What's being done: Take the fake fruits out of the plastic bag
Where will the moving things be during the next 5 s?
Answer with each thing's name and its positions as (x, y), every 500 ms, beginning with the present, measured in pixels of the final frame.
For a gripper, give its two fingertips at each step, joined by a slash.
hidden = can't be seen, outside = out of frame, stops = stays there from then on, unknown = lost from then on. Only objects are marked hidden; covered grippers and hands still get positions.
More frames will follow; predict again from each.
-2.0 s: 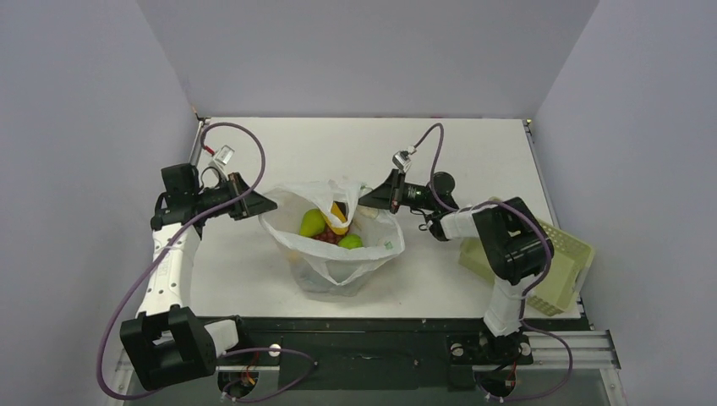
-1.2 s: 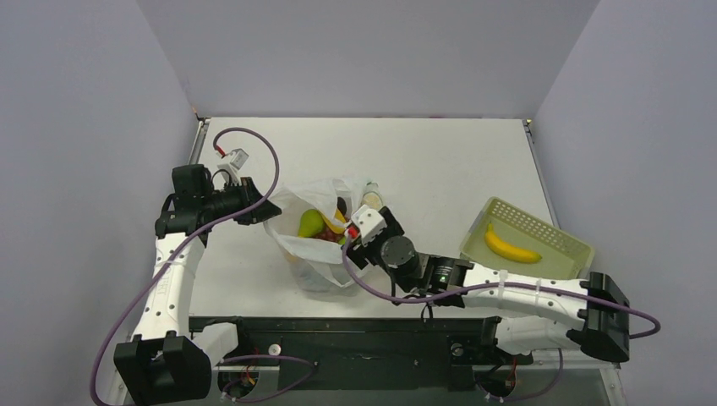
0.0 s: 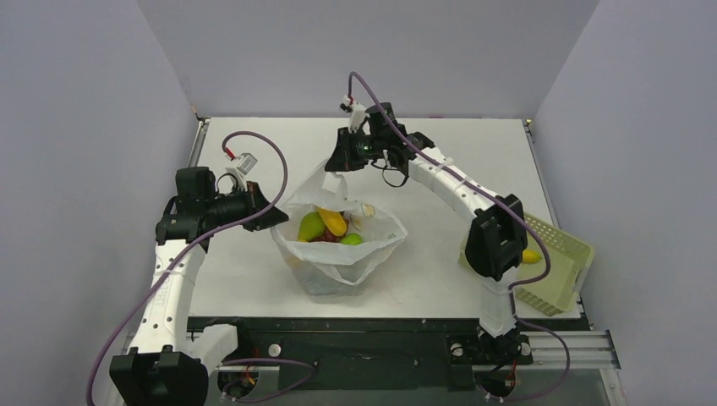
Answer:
robot's left gripper: (288, 217)/(288, 217) (291, 213)/(291, 213) (292, 211)/(292, 211) (293, 212)/(294, 212) (268, 197)/(278, 201) (314, 180)/(325, 201) (323, 184)/(327, 203) (331, 170)/(331, 170) (329, 176)/(336, 181) (290, 169)/(304, 167) (294, 237)/(304, 220)
robot's right gripper: (324, 169)/(324, 169) (320, 165)/(329, 163) (383, 155)/(413, 151) (368, 144)/(391, 137) (341, 163)/(365, 162) (344, 149)/(368, 149) (392, 180)/(418, 187) (377, 230)/(393, 230) (390, 262)/(401, 259) (390, 213)/(418, 209) (334, 233)/(360, 224)

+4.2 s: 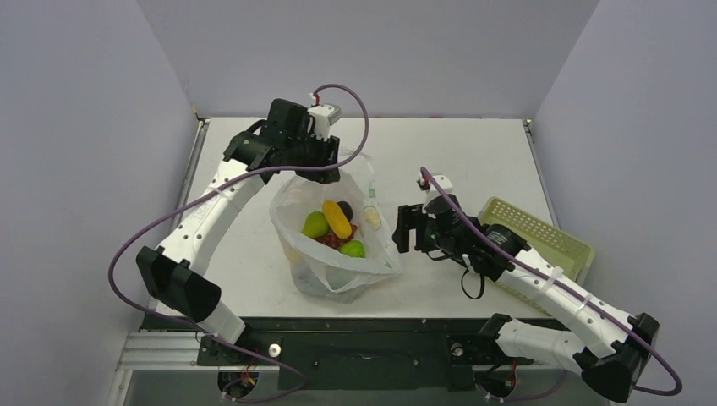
oblong yellow fruit: (336, 220) (336, 219) (336, 219) (336, 219) (335, 219) hidden (333, 202) (395, 196) (479, 196) (511, 241) (512, 240)
robot's left gripper: (326, 173)/(337, 177) (280, 211)/(291, 201) (297, 249)/(306, 233) (294, 258)/(303, 241) (295, 259)/(295, 259) (303, 271)/(303, 271) (297, 267)/(307, 261) (301, 261)/(309, 257) stops
robot's right gripper: (394, 238)/(419, 234) (359, 219)/(386, 211) (328, 231)/(352, 222) (329, 228)/(351, 221) (330, 225)/(346, 218) (332, 227)/(347, 220) (338, 218)/(346, 214) (366, 209)/(376, 204) (481, 211)/(491, 216) (507, 235)/(510, 244) (507, 234)/(506, 243)

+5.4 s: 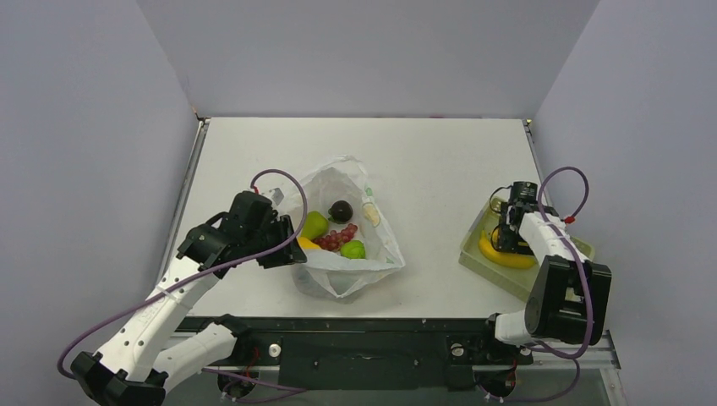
white plastic bag: (342, 231) (342, 231) (337, 231) (333, 237) (333, 243) stops
robot's left gripper: (295, 261)/(304, 259) (293, 260)/(301, 258) (294, 259)/(294, 259) (292, 263)/(292, 263) (288, 274)/(288, 274) stops
robot's right gripper: (503, 218)/(500, 243) (448, 203)/(471, 222) (334, 232)/(347, 224) (330, 276)/(336, 270) (337, 257)/(351, 248) (316, 285)/(326, 272) (325, 291)/(331, 282) (318, 247)/(335, 229) (330, 255)/(346, 236) (343, 256)/(359, 235) (346, 260)/(358, 245)

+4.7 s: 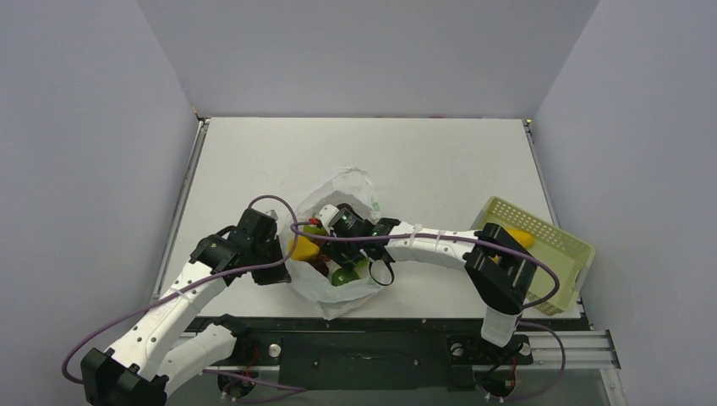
light green apple: (357, 260) (360, 255) (353, 223) hidden hidden hidden hidden hidden (551, 262) stops
robot's right gripper: (344, 260)/(359, 241) (347, 256)/(357, 245) (342, 229)/(354, 216) (458, 171)/(477, 177) (534, 219)/(548, 229) (559, 248)/(570, 258) (551, 252)/(570, 265) (543, 205)/(569, 223) (362, 217)/(387, 206) (309, 259)/(321, 246) (337, 258)/(351, 240)

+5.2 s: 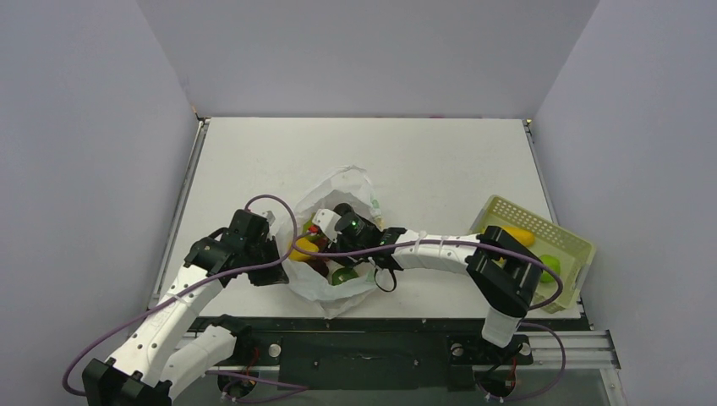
red grape bunch: (333, 242) hidden hidden hidden (335, 232) (395, 212) hidden hidden hidden hidden (487, 261)
robot's right gripper: (341, 253)/(353, 232) (329, 255)/(336, 233) (330, 248)/(332, 241) (340, 243)/(342, 238) (342, 241)/(345, 235) (401, 218)/(405, 214) (493, 226)/(499, 225) (518, 265)/(522, 261) (501, 261)/(505, 257) (485, 256)/(491, 250) (480, 256)/(495, 242)

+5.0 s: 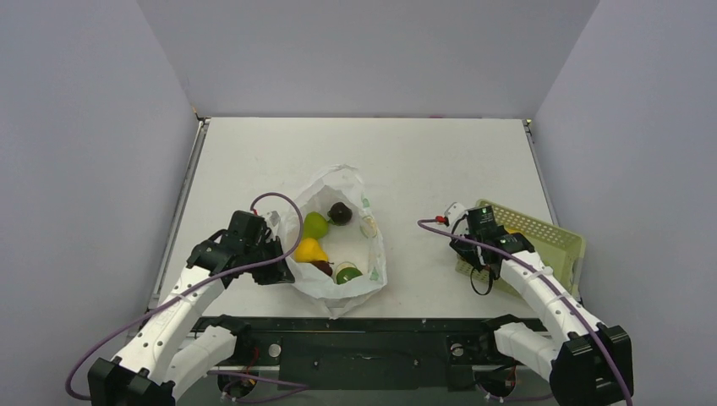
dark green lime: (348, 278) (348, 278) (347, 278) (351, 283) (354, 286) hidden hidden hidden (367, 182) hidden hidden
robot's left gripper: (293, 279)/(293, 279) (293, 279)/(293, 279) (293, 284)/(293, 284) (293, 294)/(293, 294) stops
robot's right gripper: (480, 256)/(495, 242) (429, 201)/(449, 185) (333, 261)/(337, 248) (332, 270)/(335, 259) (342, 293)/(346, 269) (345, 294)/(351, 265) (342, 285)/(347, 263) (334, 260)/(341, 237) (364, 184)/(385, 168) (474, 175)/(498, 182) (544, 218)/(562, 233)

